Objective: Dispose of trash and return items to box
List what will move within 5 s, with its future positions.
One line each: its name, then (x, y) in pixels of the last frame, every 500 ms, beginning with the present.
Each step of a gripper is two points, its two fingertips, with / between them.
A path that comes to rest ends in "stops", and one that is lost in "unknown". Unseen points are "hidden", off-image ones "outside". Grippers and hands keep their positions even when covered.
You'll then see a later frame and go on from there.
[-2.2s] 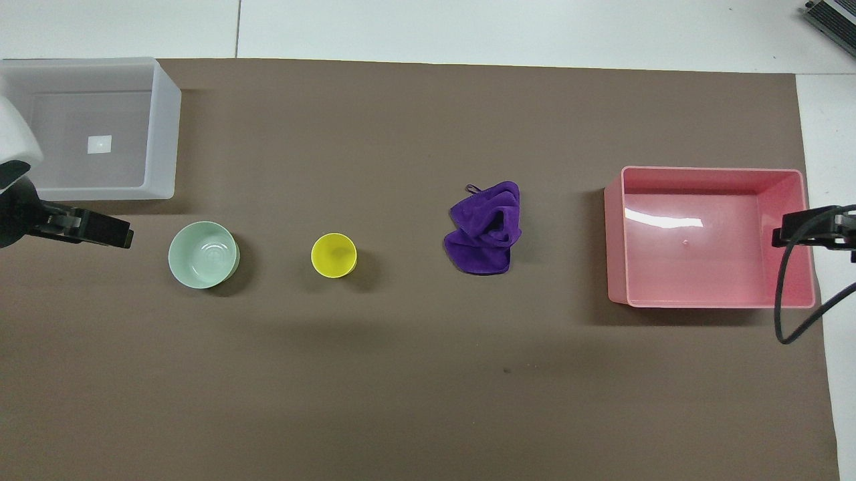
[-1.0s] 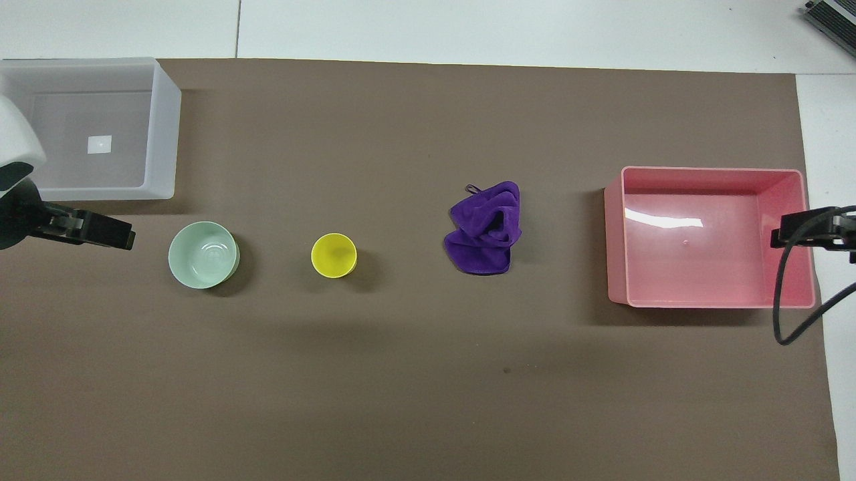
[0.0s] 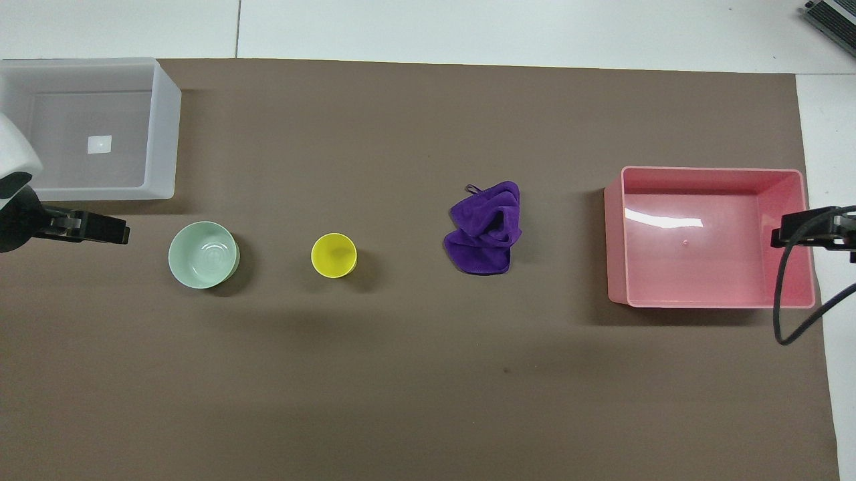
pale green bowl: (203, 255) (203, 255) (203, 255) (203, 255) (203, 255) (184, 230) (150, 185) (121, 157) (84, 112) (70, 104) (86, 111)
robot's left gripper: (123, 236)/(55, 230) (147, 241)/(87, 238) (177, 248)/(124, 247) (198, 243)/(150, 243) (196, 245)/(169, 246) (176, 238)/(175, 238) (119, 186)/(117, 186) (77, 151)/(76, 151) (45, 118)/(43, 118) (34, 113)/(33, 113) (53, 119)/(52, 119)
robot's right gripper: (853, 253)/(778, 238) (853, 253)/(778, 238) (853, 253)/(778, 238) (853, 253)/(779, 238) (855, 253)/(781, 239) (855, 253)/(781, 239) (855, 253)/(781, 239) (853, 255)/(778, 240) (793, 233)/(721, 224) (653, 199)/(593, 186) (558, 194)/(507, 189)

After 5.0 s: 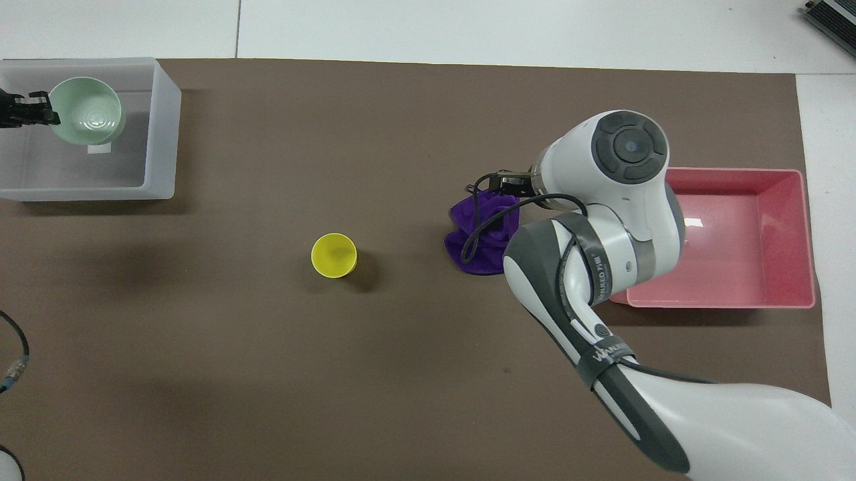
pale green bowl: (87, 111) (97, 122) (94, 132) (94, 136) (94, 136) (94, 136) hidden (94, 136) stops
yellow cup: (334, 255) (334, 255) (334, 255) (334, 255) (334, 255) (334, 255) (334, 255) (334, 255) (334, 255) (334, 246) (288, 206)
purple cloth: (484, 228) (484, 228) (484, 228) (498, 227) (602, 215) (701, 208) (752, 214) (748, 229) (709, 246) (691, 247) (686, 246)
robot's left gripper: (54, 119)/(52, 119) (69, 132)/(68, 132) (62, 139)/(57, 141) (55, 126)/(36, 131) (107, 112)/(73, 111) (220, 162)/(174, 159) (297, 216)/(253, 214) (320, 235)/(279, 234) (328, 249)/(298, 248) (323, 250)/(322, 250) (269, 203)/(268, 203)
robot's right gripper: (556, 195)/(505, 189) (522, 208)/(475, 206) (513, 222)/(484, 221) (520, 215)/(516, 214) (615, 206)/(610, 204) (742, 198)/(737, 197) (773, 217)/(768, 217) (734, 230)/(730, 229) (717, 245)/(713, 244) (727, 242)/(692, 234) (768, 232)/(710, 221)

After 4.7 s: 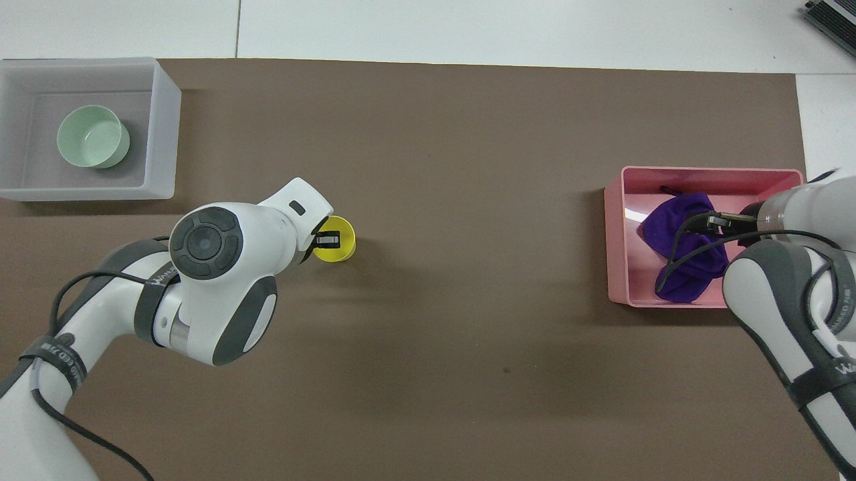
yellow cup: (333, 239) (248, 177) (167, 125) (60, 102) (51, 99) (81, 128) stops
robot's left gripper: (312, 234)/(311, 234) (222, 177)/(220, 177) (121, 125)/(120, 125) (30, 109)/(28, 109) (21, 103)/(19, 103) (55, 131)/(54, 132) (62, 134)/(59, 135) (63, 131)/(33, 135) (68, 122)/(7, 118) (136, 174)/(72, 164) (132, 198)/(62, 186)
robot's right gripper: (741, 237)/(689, 227) (800, 239)/(737, 227) outside/(802, 238) (841, 251)/(766, 240) outside/(801, 240) outside/(786, 242) outside/(780, 242) stops

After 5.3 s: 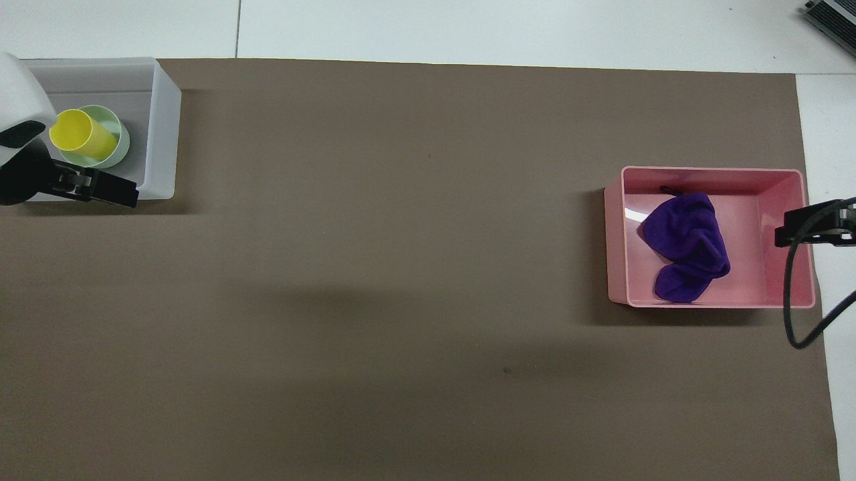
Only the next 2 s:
robot's left gripper: (130, 199)/(59, 187) (129, 194)/(59, 184) (115, 204)/(43, 194) (101, 220)/(27, 212) (105, 227)/(32, 217)

